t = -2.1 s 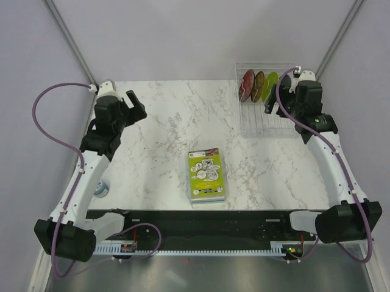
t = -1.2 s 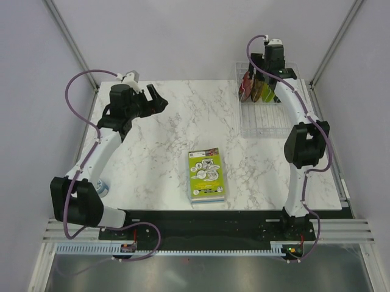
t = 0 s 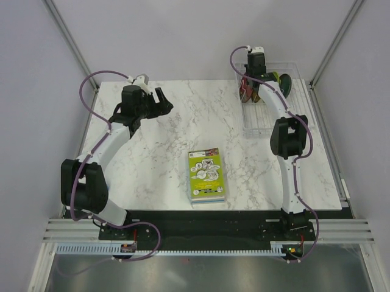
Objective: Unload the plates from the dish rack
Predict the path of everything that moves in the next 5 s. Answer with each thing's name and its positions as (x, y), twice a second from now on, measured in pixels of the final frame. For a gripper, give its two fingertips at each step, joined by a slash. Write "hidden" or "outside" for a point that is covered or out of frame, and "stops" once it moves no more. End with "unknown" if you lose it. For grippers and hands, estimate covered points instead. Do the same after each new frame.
red floral plate: (246, 86) hidden (243, 68) (210, 105) (193, 110) (189, 113) (164, 115) (157, 124) (155, 130) stops
robot's left gripper: (157, 109)/(172, 106) (156, 110)/(173, 107) (161, 109)/(176, 106) (172, 111)/(183, 106) (181, 115)/(186, 111) (176, 112)/(176, 112) (150, 112)/(150, 112) (146, 126)/(148, 124) (137, 138)/(147, 130) (140, 125)/(153, 119) (147, 120)/(160, 115)
robot's right gripper: (254, 80)/(254, 80) (252, 72)/(252, 72) (255, 60)/(255, 60) (221, 100)/(221, 100) (204, 105)/(204, 105) (202, 103)/(211, 106) (233, 91)/(245, 94) (244, 88)/(256, 91) (255, 79)/(270, 81) (258, 83)/(270, 84) (266, 86)/(266, 86)

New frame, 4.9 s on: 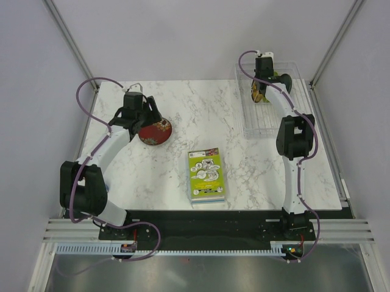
yellow patterned plate: (257, 87) hidden (257, 71) (215, 98) (199, 105) (189, 110) (161, 119) (154, 127) (155, 131) stops
robot's left gripper: (147, 120)/(160, 115) (151, 120)/(165, 116) (154, 116)/(169, 112) (171, 116)/(183, 113) (179, 115)/(188, 112) (180, 112)/(180, 112) (144, 122)/(144, 122) (142, 135)/(148, 128) (133, 138)/(145, 127) (151, 120)/(166, 114) (161, 119)/(176, 116)
robot's right gripper: (265, 86)/(265, 86) (265, 81)/(265, 81) (269, 72)/(269, 72) (225, 103)/(225, 103) (210, 108)/(210, 108) (204, 113)/(211, 115) (219, 111)/(227, 113) (226, 111)/(235, 114) (246, 94)/(259, 96) (269, 87)/(282, 87) (277, 84)/(284, 84)

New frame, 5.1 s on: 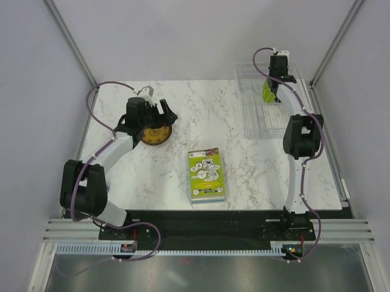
lime green plate: (271, 86) (271, 86) hidden (238, 92) (203, 111) (188, 113) (167, 119) (154, 127) (155, 130) stops
robot's left gripper: (161, 119)/(176, 116) (162, 120)/(177, 117) (158, 120)/(175, 117) (165, 117)/(180, 114) (176, 118)/(187, 114) (185, 114)/(185, 114) (149, 120)/(149, 120) (143, 132)/(143, 131) (135, 138)/(148, 127) (145, 119)/(159, 112) (163, 115)/(178, 113)
robot's right gripper: (277, 84)/(282, 84) (280, 85)/(280, 85) (281, 72)/(281, 72) (251, 92)/(251, 92) (215, 111)/(215, 111) (207, 115)/(209, 116) (220, 110)/(229, 113) (224, 112)/(233, 115) (237, 111)/(248, 113) (277, 84)/(289, 86) (284, 83)/(296, 84)

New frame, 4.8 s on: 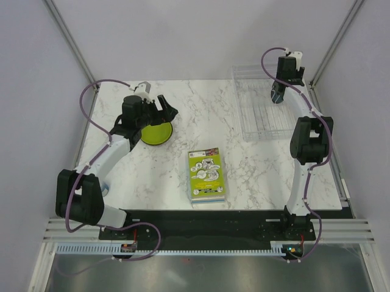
dark teal plate: (280, 89) (280, 89) hidden hidden hidden (253, 91) (215, 112) (193, 118) (186, 120) (157, 128) (153, 130)
robot's left gripper: (161, 114)/(176, 111) (164, 117)/(179, 115) (165, 117)/(180, 115) (164, 116)/(180, 113) (162, 115)/(178, 113) (165, 115)/(180, 113) (172, 119)/(185, 116) (176, 119)/(188, 116) (178, 114)/(179, 114) (144, 124)/(145, 123) (144, 128)/(145, 127)
robot's right gripper: (284, 84)/(296, 86) (287, 86)/(296, 86) (289, 85)/(289, 85) (295, 78)/(295, 78) (296, 73)/(296, 73) (265, 88)/(265, 88) (228, 111)/(228, 111) (204, 116)/(204, 116) (200, 119)/(200, 120) (206, 115)/(210, 117) (207, 119)/(211, 120)

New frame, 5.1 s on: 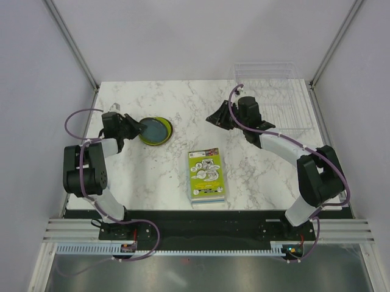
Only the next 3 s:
robot's left gripper: (144, 127)/(146, 126) (142, 131)/(151, 122) (140, 130)/(151, 122) (140, 132)/(154, 127) (130, 133)/(146, 128) (130, 122)/(147, 116) (141, 114)/(162, 114)
robot's right gripper: (207, 119)/(211, 121) (206, 125)/(210, 126) (206, 127)/(210, 128) (207, 130)/(210, 131) (207, 132)/(211, 134) (214, 134)/(219, 135) (248, 119)/(270, 119)

